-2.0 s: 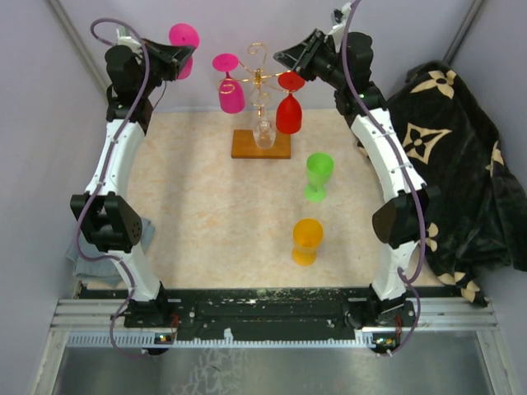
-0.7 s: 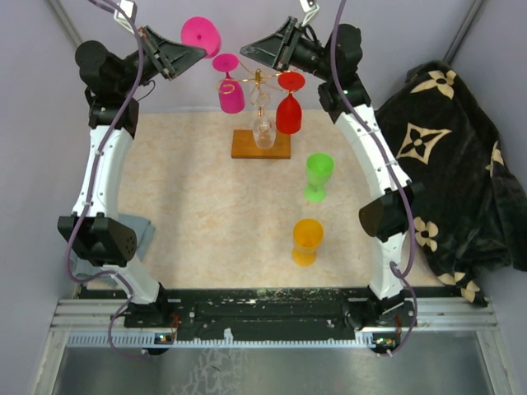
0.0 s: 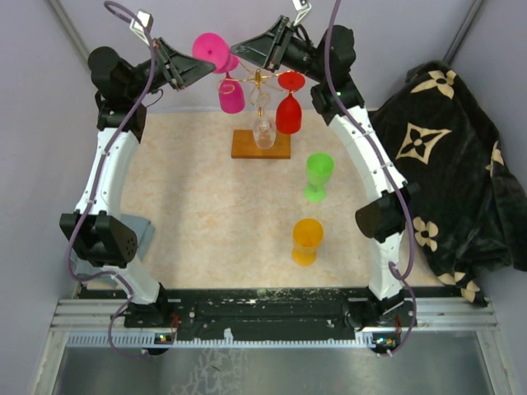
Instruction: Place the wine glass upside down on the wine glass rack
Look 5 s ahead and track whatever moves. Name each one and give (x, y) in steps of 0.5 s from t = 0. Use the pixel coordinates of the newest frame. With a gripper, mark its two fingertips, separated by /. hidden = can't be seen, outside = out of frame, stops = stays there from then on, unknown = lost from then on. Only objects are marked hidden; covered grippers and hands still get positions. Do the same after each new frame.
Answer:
pink wine glass: (212, 52) (212, 49) (212, 48) (211, 47) (211, 46) (212, 46) (212, 48) (221, 41) (230, 34) (238, 30) (241, 28)
robot's left gripper: (214, 65)/(214, 65) (215, 63)/(215, 63) (209, 52)/(209, 52) (209, 53)/(209, 53) (215, 59)/(215, 59) (216, 60)/(216, 60) (215, 61)/(216, 59) (205, 61)/(206, 58) (204, 61)/(204, 58) (202, 62)/(203, 59) (201, 64)/(202, 61)
robot's right gripper: (229, 50)/(231, 50) (219, 56)/(221, 56) (219, 63)/(221, 63) (219, 61)/(221, 61) (218, 55)/(220, 56) (218, 56)/(219, 56) (220, 57)/(220, 57) (235, 45)/(235, 45) (244, 36)/(244, 36) stops

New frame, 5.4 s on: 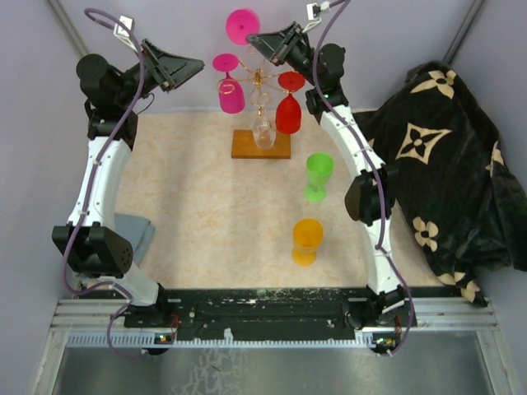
pink wine glass: (243, 26) (241, 32) (240, 37) (240, 39) (240, 37) (240, 29) (238, 21) (232, 32) (220, 63) (225, 103) (233, 120)
robot's left gripper: (200, 64)/(201, 61) (200, 64)/(201, 61) (199, 65)/(200, 62) (200, 65)/(200, 62) (200, 65)/(200, 62) (200, 66)/(201, 63) (201, 73)/(202, 69) (181, 68)/(183, 64) (161, 69)/(164, 64) (155, 70)/(156, 65) (154, 71)/(155, 65)
robot's right gripper: (248, 37)/(248, 37) (246, 46)/(246, 46) (246, 46)/(246, 46) (247, 49)/(247, 49) (247, 47)/(247, 47) (246, 44)/(246, 44) (251, 28)/(251, 28) (245, 42)/(245, 42) (232, 65)/(232, 65) (234, 104)/(234, 104) (242, 115)/(242, 115)

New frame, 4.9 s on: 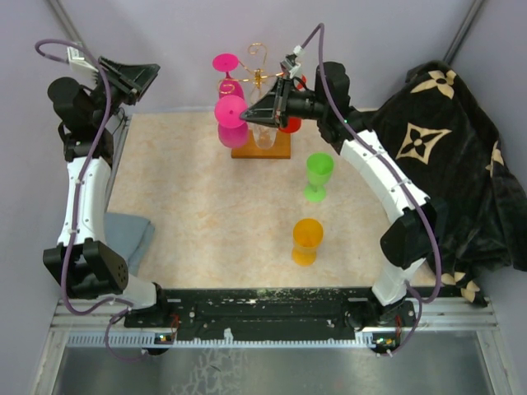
pink wine glass: (232, 123) (238, 106) (240, 103) (241, 101) (241, 97) (241, 92) stops
robot's left gripper: (154, 71)/(156, 65) (154, 71)/(155, 65) (154, 71)/(156, 65) (154, 71)/(156, 66) (154, 72)/(156, 66) (154, 72)/(156, 66) (154, 72)/(156, 66) (155, 72)/(156, 67) (155, 74)/(157, 68) (169, 77)/(169, 71) (212, 72)/(212, 66)
robot's right gripper: (241, 116)/(241, 116) (243, 98)/(243, 99) (242, 95)/(242, 95) (244, 93)/(244, 93) (244, 86)/(244, 86) stops

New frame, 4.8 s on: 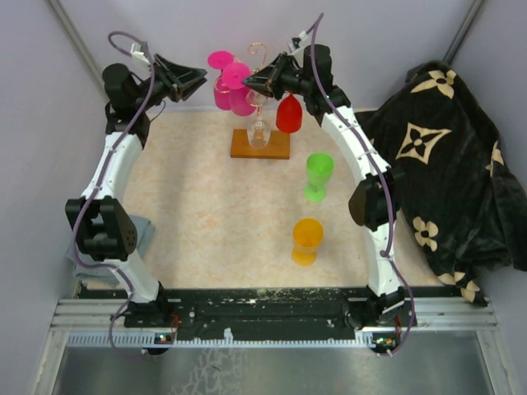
pink wine glass: (240, 91) (240, 92) (240, 92) (240, 92) (239, 92) (239, 92) (238, 91) (238, 92) (235, 92) (233, 92) (224, 96)
robot's left gripper: (203, 77)/(203, 71) (216, 73)/(216, 67) (223, 78)/(224, 72) (215, 77)/(218, 72) (220, 80)/(222, 74) (225, 80)/(226, 77) (226, 78)/(226, 78) (226, 78)/(226, 78) (222, 76)/(222, 76) (219, 76)/(219, 76) (211, 80)/(211, 80)

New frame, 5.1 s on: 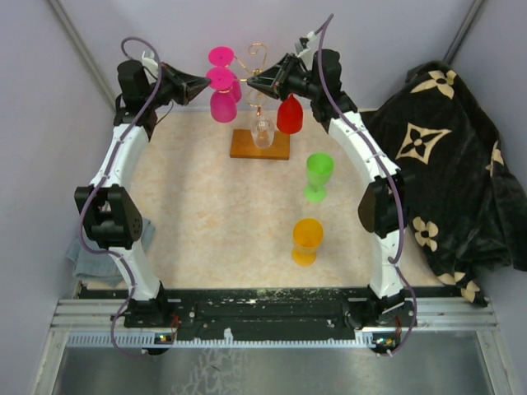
pink wine glass: (222, 97) (224, 100) (222, 103) (226, 106) (223, 109) (227, 109) stops
robot's left gripper: (210, 80)/(210, 80) (208, 84)/(208, 84) (210, 86)/(210, 86) (214, 90)/(214, 90) (214, 92)/(214, 87) (203, 89)/(205, 81) (189, 109)/(194, 103) (187, 138)/(194, 133) (187, 137)/(194, 133) (191, 137)/(199, 132) (191, 133)/(199, 129)
robot's right gripper: (248, 81)/(248, 82) (248, 81)/(248, 82) (248, 82)/(248, 83) (248, 83)/(249, 85) (249, 85)/(249, 86) (250, 82)/(250, 83) (267, 75)/(267, 76) (313, 78)/(314, 79) (323, 73)/(324, 76) (314, 60)/(315, 63) (303, 62)/(304, 65)

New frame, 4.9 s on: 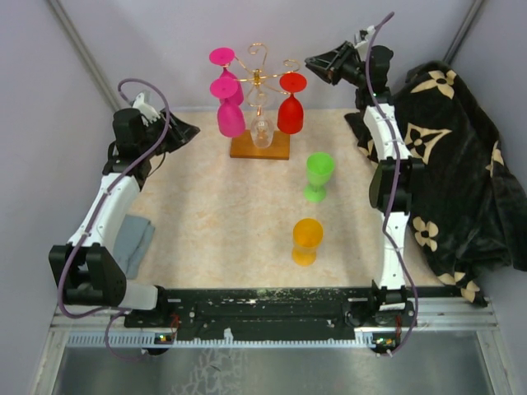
robot's right gripper: (305, 61)/(305, 65) (295, 61)/(295, 64) (295, 60)/(296, 64) (296, 60)/(297, 63) (296, 59)/(297, 62) (292, 63)/(293, 66) stops

